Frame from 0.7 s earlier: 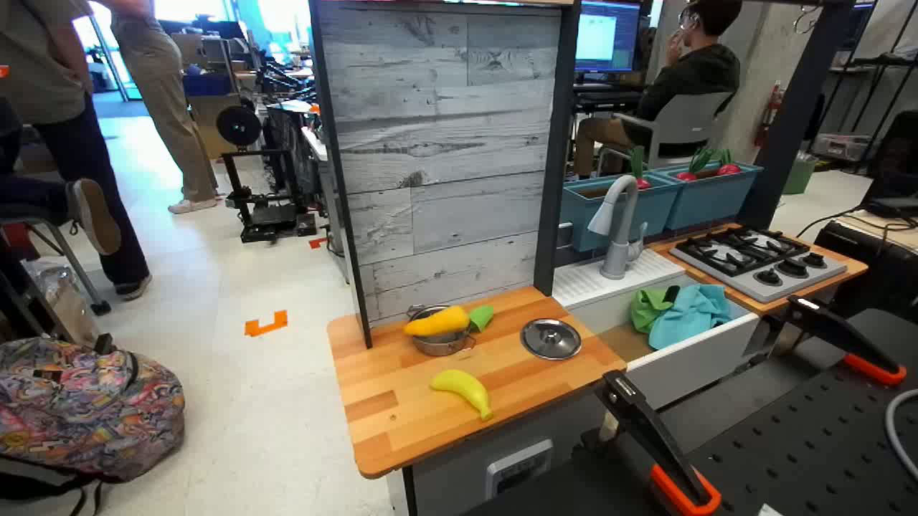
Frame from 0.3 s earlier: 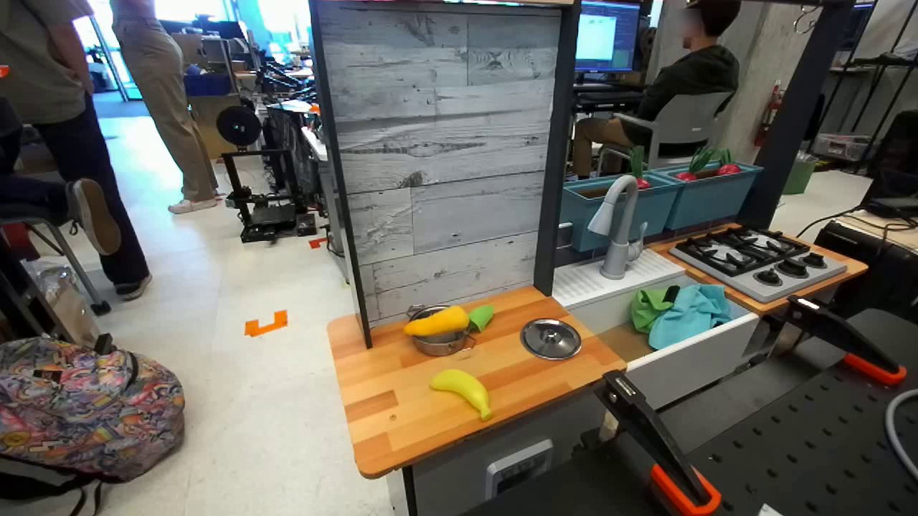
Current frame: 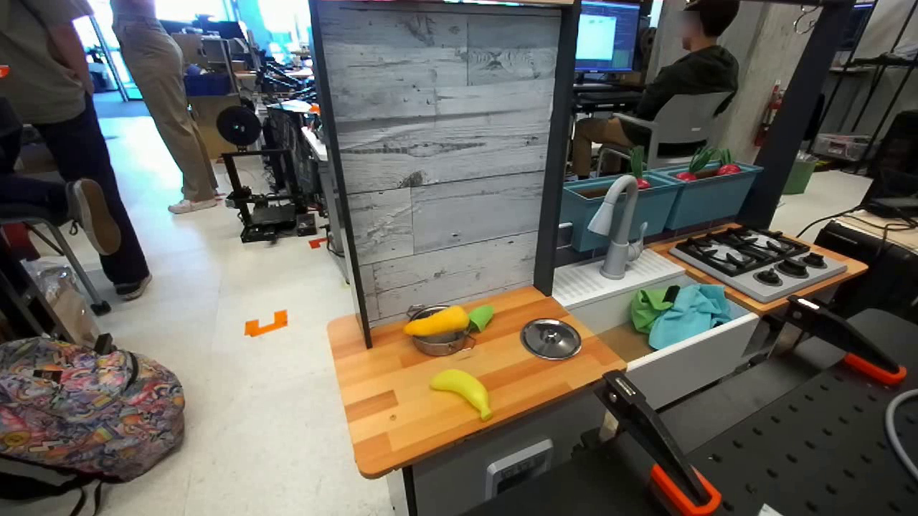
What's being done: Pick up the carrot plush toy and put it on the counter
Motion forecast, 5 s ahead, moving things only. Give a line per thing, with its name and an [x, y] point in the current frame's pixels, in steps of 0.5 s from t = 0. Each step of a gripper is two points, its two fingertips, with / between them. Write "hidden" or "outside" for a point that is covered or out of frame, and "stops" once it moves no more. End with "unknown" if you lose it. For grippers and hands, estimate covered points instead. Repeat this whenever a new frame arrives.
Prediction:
orange carrot plush toy: [449, 321] [449, 321] [449, 321] [449, 321] [449, 321] [449, 321] [447, 320] [442, 320] [437, 320] [467, 325] [516, 347]
gripper: outside outside [744, 180]/[650, 164] [592, 235]/[520, 214] [519, 275]/[463, 251] [491, 301]/[444, 276] [474, 319]/[437, 297] [461, 316]/[449, 309] [445, 313]/[441, 311] [481, 308]/[477, 306] [534, 336]/[529, 335]

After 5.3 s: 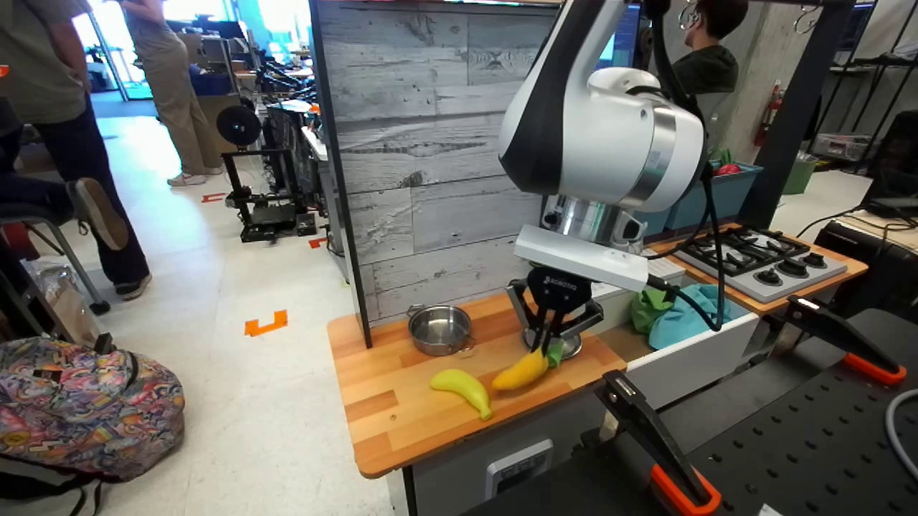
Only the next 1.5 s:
gripper: [541, 356]/[536, 355] [554, 364]/[524, 354] [564, 351]/[505, 332] [564, 312]/[497, 292]

